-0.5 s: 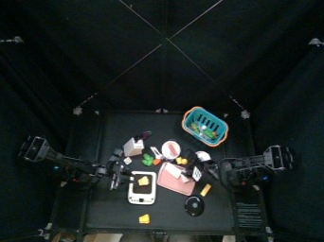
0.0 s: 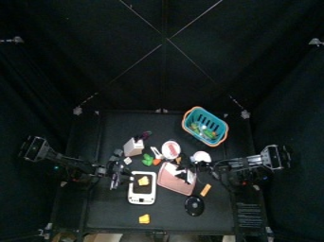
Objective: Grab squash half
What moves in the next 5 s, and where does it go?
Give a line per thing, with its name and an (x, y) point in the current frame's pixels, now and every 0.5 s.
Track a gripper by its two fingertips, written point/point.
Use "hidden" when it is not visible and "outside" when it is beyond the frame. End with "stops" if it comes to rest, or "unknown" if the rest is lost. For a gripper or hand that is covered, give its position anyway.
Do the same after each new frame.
robot's right gripper: (175, 178)/(177, 170) (162, 195)/(162, 185) (153, 209)/(153, 199) (151, 204)/(153, 196) (150, 189)/(153, 181) (153, 192)/(156, 185) (158, 192)/(160, 186) (161, 183)/(165, 175) (158, 209)/(158, 198) (149, 222)/(148, 209) (145, 228)/(143, 215)

